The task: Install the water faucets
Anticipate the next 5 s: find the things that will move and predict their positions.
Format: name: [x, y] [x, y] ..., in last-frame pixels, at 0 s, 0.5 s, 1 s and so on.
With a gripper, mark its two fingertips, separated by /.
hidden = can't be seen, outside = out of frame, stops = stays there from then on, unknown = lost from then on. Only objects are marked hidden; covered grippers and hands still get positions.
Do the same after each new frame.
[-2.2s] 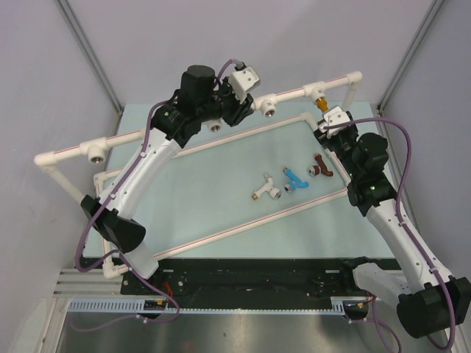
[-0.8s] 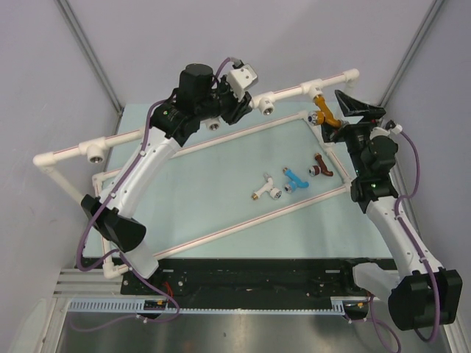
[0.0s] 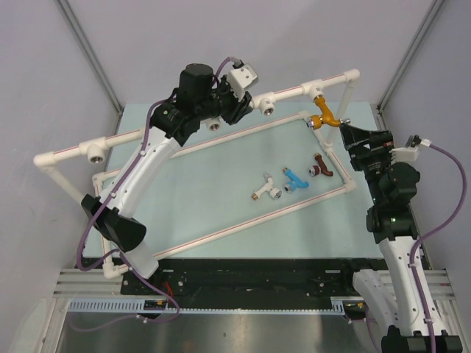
orange faucet: [325, 115] [325, 115] [325, 114] [324, 111] [326, 111] [330, 114] [334, 116] [334, 115] [328, 111] [318, 108] [318, 108]
robot's right gripper: [342, 124]/[349, 139] [335, 123]/[370, 103] [318, 135]/[337, 109] [323, 119]/[327, 115] [322, 111]/[324, 116] [355, 106]/[351, 122] [345, 121]/[372, 122] [330, 140]/[352, 117] [326, 128]/[343, 113] [317, 120]/[317, 120] [330, 102]/[331, 103]

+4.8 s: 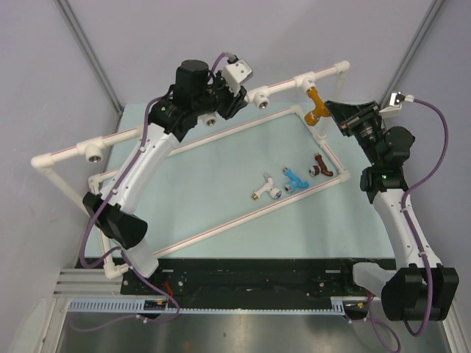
robot's right gripper: [327, 102]/[327, 102] [332, 110]/[349, 107] [309, 113]/[328, 112] [311, 109]/[313, 111] [325, 97]/[315, 109] [338, 113]/[335, 131] [330, 121]/[361, 116] [310, 129]/[334, 106] [315, 109]/[322, 104] [313, 105]/[316, 109] [342, 95]/[335, 114]

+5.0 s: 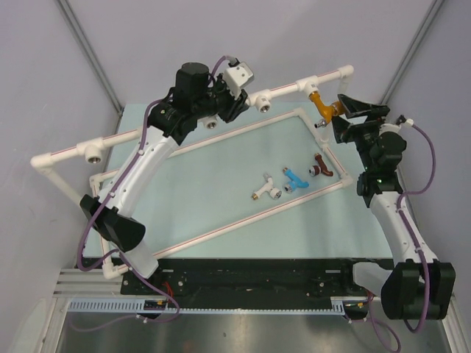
orange faucet: [327, 110] [327, 110] [327, 110] [324, 110] [317, 107] [318, 108] [322, 113] [322, 113] [322, 113] [322, 113] [321, 108]
robot's right gripper: [340, 95]/[333, 113] [340, 116]/[366, 118] [318, 126]/[343, 102] [309, 119]/[322, 107] [306, 103]/[309, 105] [316, 87]/[309, 101] [336, 99]/[337, 116] [335, 112]/[365, 105] [319, 130]/[338, 102] [316, 125]/[329, 103] [313, 115]/[322, 109]

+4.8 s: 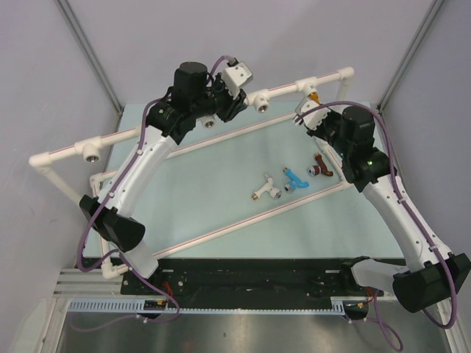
robot's right gripper: [319, 115]/[323, 110] [312, 109]/[315, 112] [336, 100]/[329, 116] [342, 110]/[357, 120] [306, 126]/[335, 103] [311, 119]/[327, 105] [314, 107]/[318, 108] [320, 100]/[316, 106] [347, 102]/[342, 118] [336, 111]/[369, 103] [321, 135]/[340, 108]

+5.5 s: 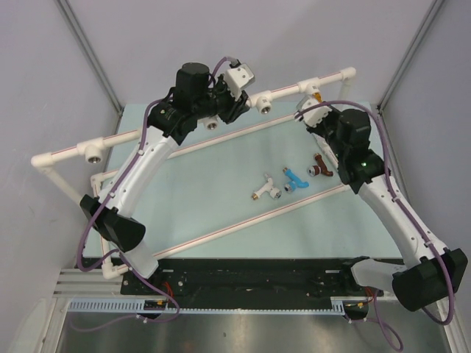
robot's right gripper: [322, 112]/[328, 106] [311, 108]/[314, 110] [341, 94]/[333, 112] [346, 105]/[363, 113] [305, 124]/[333, 104] [315, 111]/[322, 109] [310, 100]/[310, 104] [327, 94]/[321, 107] [346, 102]/[359, 114] [320, 124]/[349, 101] [313, 125]/[326, 99]

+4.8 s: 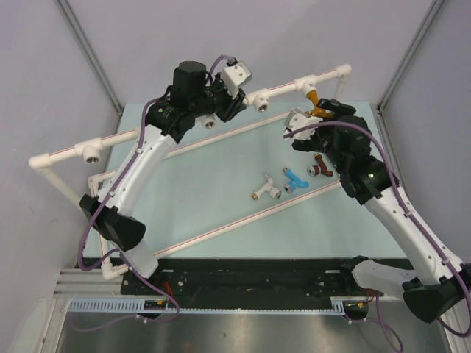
robot's left gripper: [241, 99]/[246, 107] [240, 99]/[246, 107] [241, 99]/[246, 107] [240, 97]/[246, 105] [239, 97]/[245, 105] [241, 99]/[247, 107] [242, 99]/[248, 107] [243, 98]/[249, 107] [243, 99]/[249, 108] [227, 94]/[250, 111] [140, 125]/[172, 132]
robot's right gripper: [315, 127]/[333, 100] [321, 112]/[325, 106] [310, 112]/[318, 109] [310, 107]/[318, 106] [309, 106]/[318, 104] [310, 99]/[322, 95] [314, 96]/[326, 96] [314, 97]/[327, 98] [341, 94]/[372, 92] [372, 118]/[410, 120] [364, 148]/[400, 148]

